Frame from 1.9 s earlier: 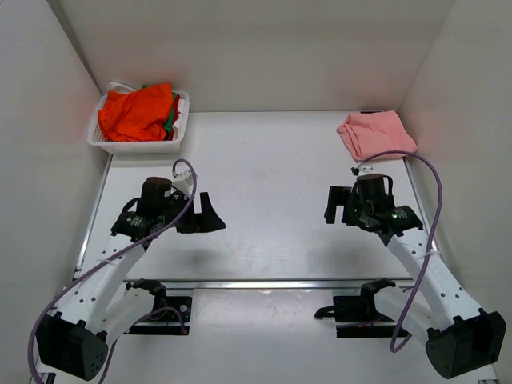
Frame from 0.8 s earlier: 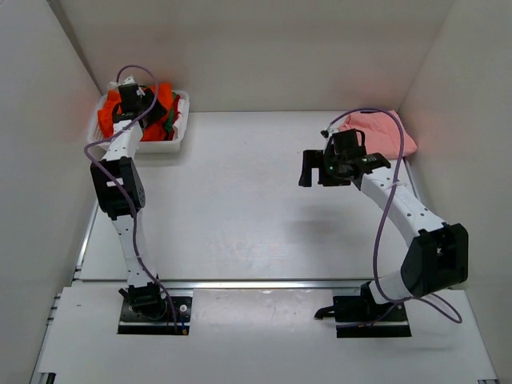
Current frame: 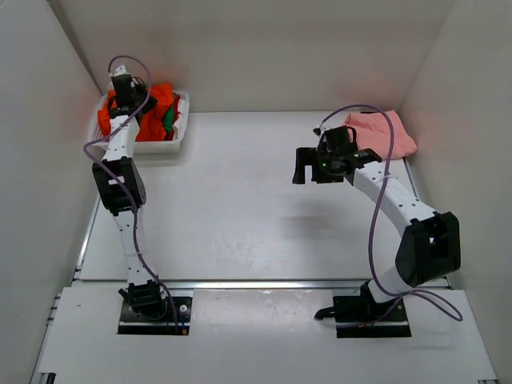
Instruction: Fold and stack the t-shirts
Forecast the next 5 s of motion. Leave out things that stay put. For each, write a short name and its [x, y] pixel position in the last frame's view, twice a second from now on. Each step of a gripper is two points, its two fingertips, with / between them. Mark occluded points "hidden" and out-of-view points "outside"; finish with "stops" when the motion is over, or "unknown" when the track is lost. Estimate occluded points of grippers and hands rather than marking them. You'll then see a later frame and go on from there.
orange t-shirt: [137, 114] [200, 51] [210, 198] [212, 200] [210, 194] [210, 194] [207, 191] [234, 198] [240, 200] [246, 201] [262, 171]
robot's left gripper: [156, 99]/[156, 99] outside [237, 123]/[237, 123] [220, 152]/[235, 144] [181, 212]/[198, 203] [149, 188]/[167, 175] [145, 193]/[163, 178] [158, 215]/[177, 203] [174, 237]/[196, 228] [170, 247]/[191, 241] [187, 166]/[187, 166]
robot's right gripper: [293, 181]/[321, 180] [309, 190]/[338, 190] [320, 185]/[349, 187] [273, 207]/[299, 199] [244, 243]/[254, 235] [215, 268]/[224, 255] [208, 255]/[209, 254] [314, 225]/[316, 225] [322, 227]/[325, 227] [323, 225]/[325, 225] [339, 179]/[341, 179]

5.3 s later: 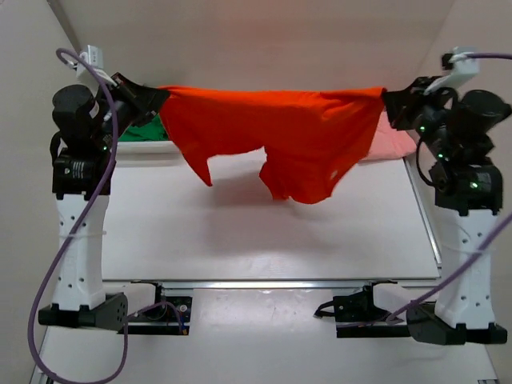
orange t-shirt: [278, 133] [277, 162] [286, 200] [268, 202] [268, 200] [267, 199] [268, 200] [267, 198] [265, 194] [266, 187] [266, 181]
robot's left gripper: [166, 89]/[166, 89] [155, 107]/[155, 107] [190, 133]/[190, 133] [205, 149]/[213, 141] [177, 156]/[190, 145] [178, 233]/[197, 224] [175, 241]/[194, 233] [183, 239]/[183, 239] [183, 222]/[183, 222] [183, 203]/[183, 203] [183, 196]/[183, 196]
robot's right gripper: [384, 93]/[387, 93] [438, 116]/[443, 115] [369, 103]/[371, 103] [320, 115]/[328, 114] [335, 137]/[355, 140] [312, 244]/[329, 244] [308, 272]/[324, 272] [324, 278]/[327, 278] [325, 234]/[328, 234] [327, 200]/[329, 199] [328, 180]/[330, 179]

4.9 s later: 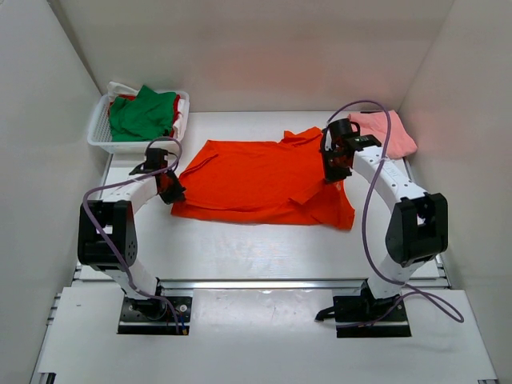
orange t-shirt: [266, 182] [266, 178] [265, 178] [265, 177] [265, 177] [259, 184] [251, 194] [254, 196] [255, 203] [260, 209] [260, 209]
robot's left gripper: [183, 198]/[183, 198] [181, 189]/[181, 189] [183, 189]/[183, 189] [171, 182]/[182, 173] [184, 196]/[195, 189] [194, 204]/[199, 201] [185, 238]/[191, 236] [180, 240]/[185, 238] [180, 237]/[185, 235] [186, 183]/[196, 179] [200, 180]/[212, 178]
robot's right gripper: [327, 182]/[329, 181] [330, 173]/[332, 173] [327, 166]/[329, 166] [322, 155]/[336, 153] [325, 192]/[333, 192] [319, 216]/[326, 216] [320, 250]/[325, 250] [316, 212]/[321, 213] [318, 234]/[322, 235] [316, 201]/[319, 201] [318, 173]/[322, 173]

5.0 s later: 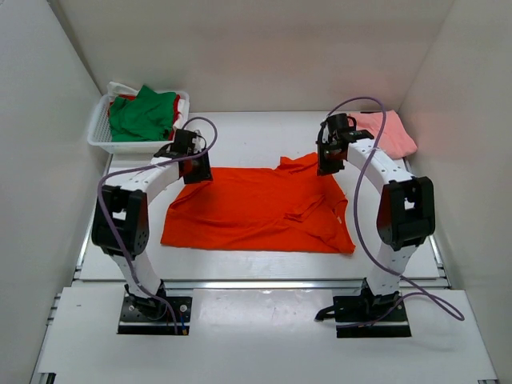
orange t-shirt: [260, 209] [260, 209] [260, 209] [259, 209] [258, 209] [258, 209] [257, 209] [257, 210] [256, 215] [257, 219] [257, 221]
robot's left gripper: [200, 180]/[211, 178] [204, 173]/[216, 171] [207, 180]/[208, 180] [202, 180]/[202, 180] [201, 178]/[202, 178] [201, 178]/[201, 178] [192, 171]/[192, 171] [184, 181]/[184, 181] [172, 186]/[172, 186] [170, 193]/[170, 193] [168, 202]/[168, 202]
robot's right gripper: [318, 174]/[321, 174] [316, 161]/[319, 161] [318, 154]/[322, 154] [317, 155]/[322, 155] [309, 158]/[317, 158] [306, 153]/[310, 153] [307, 154]/[309, 154] [314, 160]/[316, 159] [321, 174]/[323, 174] [326, 188]/[328, 188] [325, 209]/[327, 209]

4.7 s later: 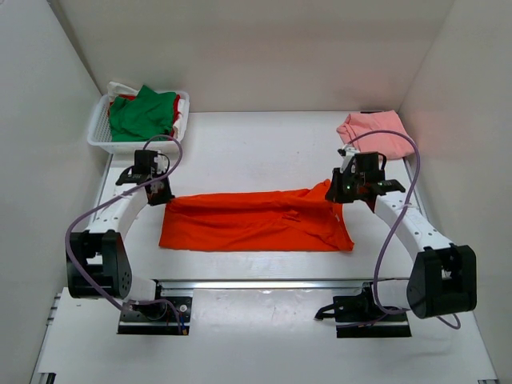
orange t-shirt: [257, 221] [258, 222] [258, 223] [258, 225] [254, 223] [248, 218] [242, 210] [243, 208] [247, 204] [254, 197] [258, 194]
robot's left gripper: [169, 200]/[169, 200] [169, 207]/[169, 207] [168, 207]/[168, 207] [159, 211]/[171, 208] [179, 201]/[193, 200] [201, 232]/[209, 232] [222, 224]/[231, 222] [248, 160]/[256, 158] [253, 159]/[261, 156] [242, 145]/[248, 140] [258, 132]/[267, 126]
robot's right gripper: [326, 196]/[328, 196] [321, 215]/[323, 215] [327, 222]/[329, 222] [326, 237]/[329, 238] [317, 233]/[336, 235] [280, 175]/[296, 176] [273, 144]/[292, 141] [254, 220]/[255, 219] [253, 258]/[254, 257] [280, 238]/[282, 238] [287, 230]/[292, 228]

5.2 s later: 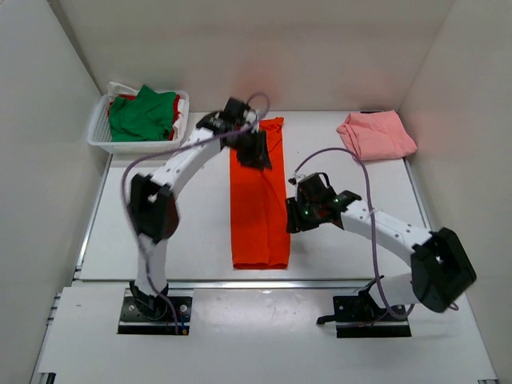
orange t-shirt: [258, 194] [258, 194] [258, 194] [259, 197] [259, 197] [258, 177] [258, 170] [258, 170] [258, 170] [258, 182] [255, 207]
robot's left gripper: [262, 168]/[270, 167] [221, 246]/[232, 243] [231, 259]/[242, 256] [232, 268]/[232, 268] [237, 258]/[237, 258] [236, 193]/[236, 193] [232, 177]/[236, 174] [226, 208]/[233, 204] [227, 214]/[235, 209] [233, 220]/[233, 220] [227, 242]/[227, 242]
robot's right gripper: [287, 230]/[296, 228] [292, 251]/[303, 251] [283, 260]/[293, 260] [287, 266]/[289, 266] [290, 259]/[291, 259] [285, 192]/[287, 192] [284, 164]/[290, 165] [290, 202]/[304, 204] [281, 212]/[295, 216] [286, 223]/[287, 223] [289, 245]/[291, 244]

